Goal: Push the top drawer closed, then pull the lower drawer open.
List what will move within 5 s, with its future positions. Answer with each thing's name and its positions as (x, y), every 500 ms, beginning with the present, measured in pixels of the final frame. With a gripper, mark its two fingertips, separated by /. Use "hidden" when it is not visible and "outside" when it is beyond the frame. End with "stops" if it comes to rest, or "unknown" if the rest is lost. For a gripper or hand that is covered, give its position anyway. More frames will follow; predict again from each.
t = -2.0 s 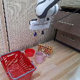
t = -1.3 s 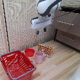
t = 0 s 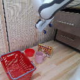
brown fabric drawer: (68, 21) (68, 21) (68, 21) (68, 21) (68, 21) (68, 21) (69, 21) (70, 21) (70, 21) (71, 20) (72, 20)
gripper: (50, 27)/(45, 32) (51, 26)/(47, 32) (52, 23)/(49, 30) (55, 20)/(53, 28) (60, 19)/(57, 26) (65, 18)/(62, 26) (68, 18)/(65, 26) (69, 20)/(67, 26) (70, 22)/(70, 23) (74, 20)/(74, 21) (76, 19)/(76, 20)

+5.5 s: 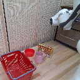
brown fabric drawer: (70, 37) (70, 37) (70, 37) (70, 37) (70, 37) (70, 37) (70, 37) (70, 37) (69, 38) (67, 39) (66, 40)
gripper: (78, 19)/(77, 20) (73, 18)/(72, 23) (69, 21)/(67, 28) (67, 28)/(65, 34) (67, 34)/(64, 39) (67, 34)/(65, 40) (68, 34)/(66, 39) (70, 36)/(67, 40) (68, 37)/(67, 39) (64, 39)/(63, 40) (62, 40)/(61, 41)

